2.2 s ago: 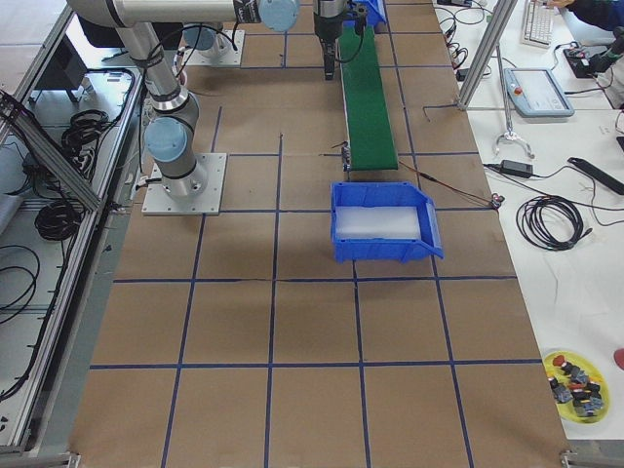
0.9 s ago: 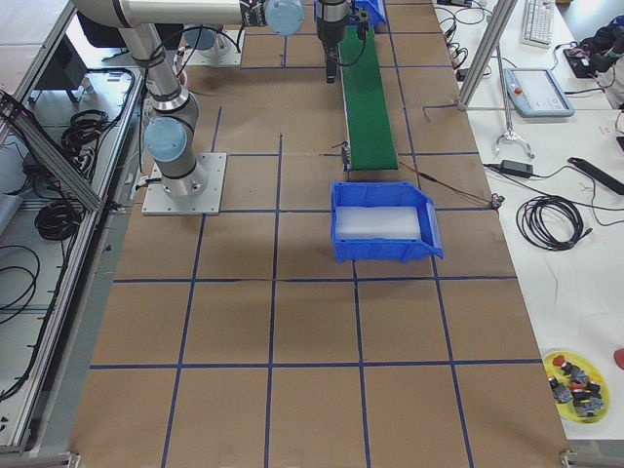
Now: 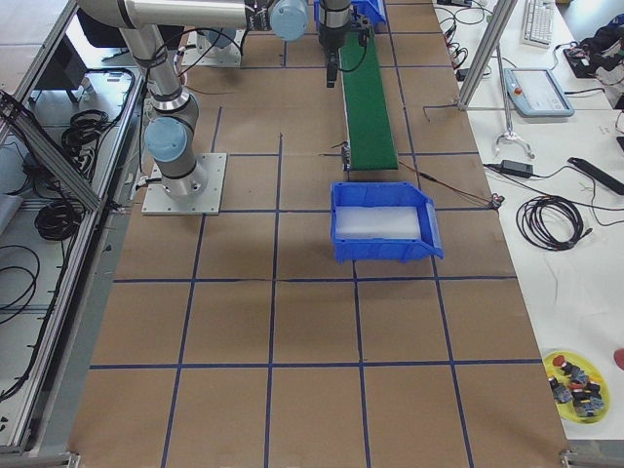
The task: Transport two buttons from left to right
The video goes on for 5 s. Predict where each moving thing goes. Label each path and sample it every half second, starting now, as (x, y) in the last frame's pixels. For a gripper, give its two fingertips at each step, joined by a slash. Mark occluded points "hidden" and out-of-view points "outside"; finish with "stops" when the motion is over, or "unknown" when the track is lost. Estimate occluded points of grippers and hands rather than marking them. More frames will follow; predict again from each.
robot's left gripper: outside outside outside outside/(334, 4) (332, 3)/(333, 13) (329, 7)/(330, 17) (329, 9)/(330, 18) (329, 11)/(330, 15) outside outside outside

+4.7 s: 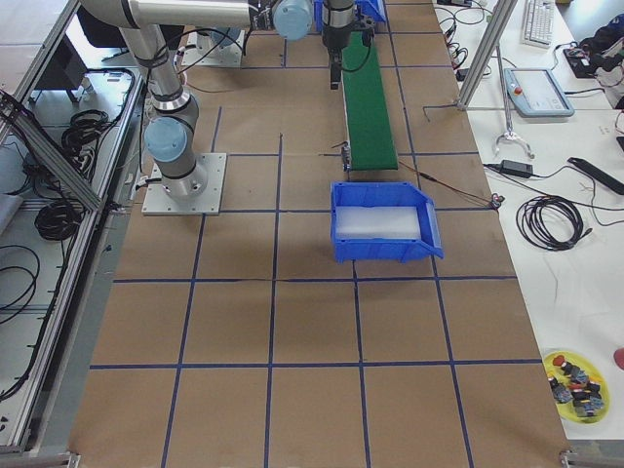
yellow-capped push button: hidden hidden hidden hidden (361, 32) (361, 37) (361, 40) (361, 43) (362, 47) (363, 50) (363, 54)
robot's left gripper: outside outside (355, 4)/(355, 9) (355, 23)/(355, 28) (356, 35)/(357, 40) (356, 29)/(358, 38) (358, 6)/(360, 18) outside outside outside outside

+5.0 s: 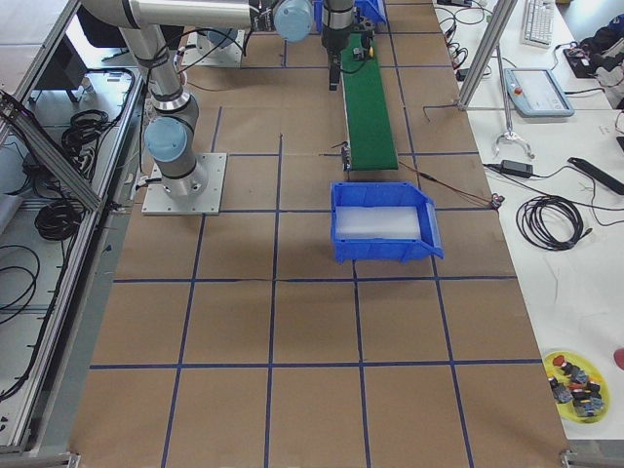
yellow-capped push button: (363, 54) (363, 57) (364, 60) (365, 64) (365, 67) (366, 71) (366, 74) (367, 78) (368, 82) (368, 85) (369, 89)
robot's left gripper: outside outside/(360, 4) (356, 5)/(356, 15) (355, 8)/(355, 18) (357, 9)/(358, 13) (358, 5)/(359, 9) outside outside (361, 1)/(363, 5) (358, 18)/(360, 22) (358, 24)/(359, 28)

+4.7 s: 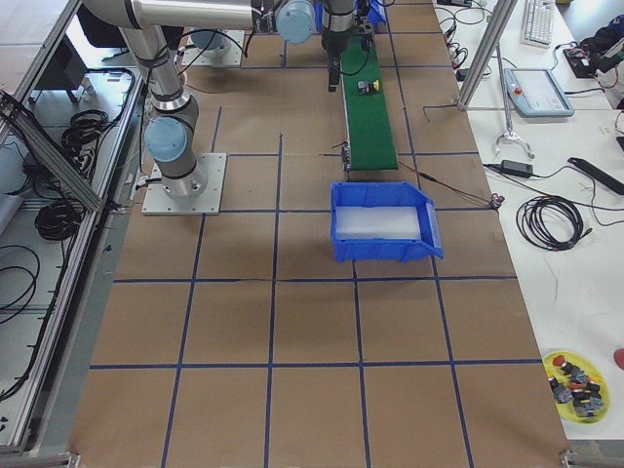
yellow-capped push button: (369, 87) (369, 91) (369, 94) (370, 98) (371, 103) (371, 107) (372, 111) (373, 115) (374, 119) (381, 124) (389, 128)
robot's left gripper: (358, 20)/(359, 24) (359, 26)/(360, 30) (360, 28)/(361, 32) (360, 22)/(362, 30) (357, 2)/(360, 14) outside/(344, 2) outside stops
robot's right gripper: (331, 71)/(332, 91) (330, 73)/(330, 93) (335, 76)/(334, 95) (345, 73)/(345, 92) (353, 81)/(354, 100) (362, 83)/(364, 103) (367, 92)/(368, 112) (367, 101)/(367, 120) (369, 109)/(371, 127) (373, 122)/(374, 130) (384, 117)/(386, 125)

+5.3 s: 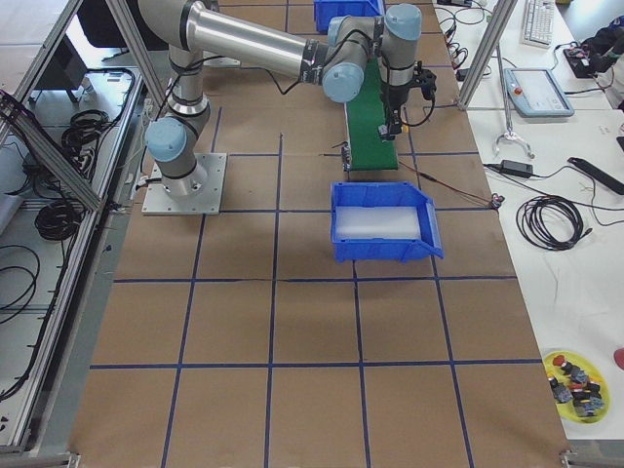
yellow-capped push button: (393, 131) (385, 163) (377, 196) (370, 212) (364, 220) (362, 224) stops
red-capped push button: hidden hidden (363, 64) (363, 67) (363, 70) hidden hidden hidden hidden hidden (368, 93)
robot's right gripper: (389, 129)/(390, 139) (379, 165)/(379, 176) (373, 196)/(374, 207) (364, 215)/(365, 226) (359, 220)/(359, 231) (361, 216)/(361, 234) (372, 205)/(373, 229) (387, 169)/(391, 193) (371, 125)/(375, 148) (358, 88)/(363, 108) (358, 85)/(363, 105)

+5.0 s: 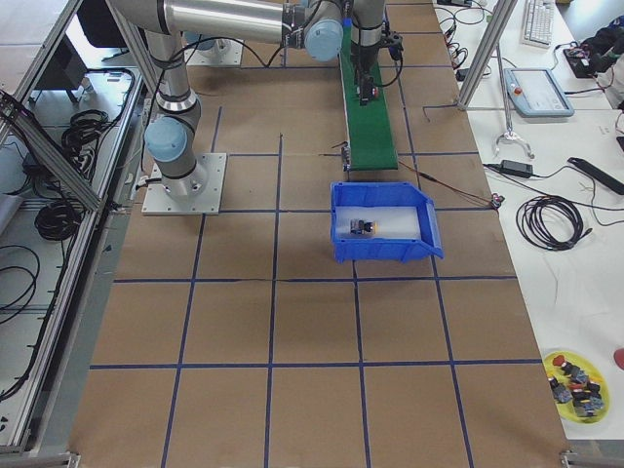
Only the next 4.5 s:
red-capped push button: (368, 93) (368, 97) (368, 101) (369, 105) (369, 110) (370, 114) (371, 117) (373, 120) (377, 121) (381, 122)
robot's right gripper: (358, 85)/(363, 104) (358, 86)/(363, 106) (358, 87)/(363, 106) (361, 92)/(366, 111) (370, 101)/(374, 121) (373, 101)/(374, 122) (375, 103)/(376, 123) (371, 111)/(373, 130) (371, 120)/(372, 134) (377, 123)/(378, 131)

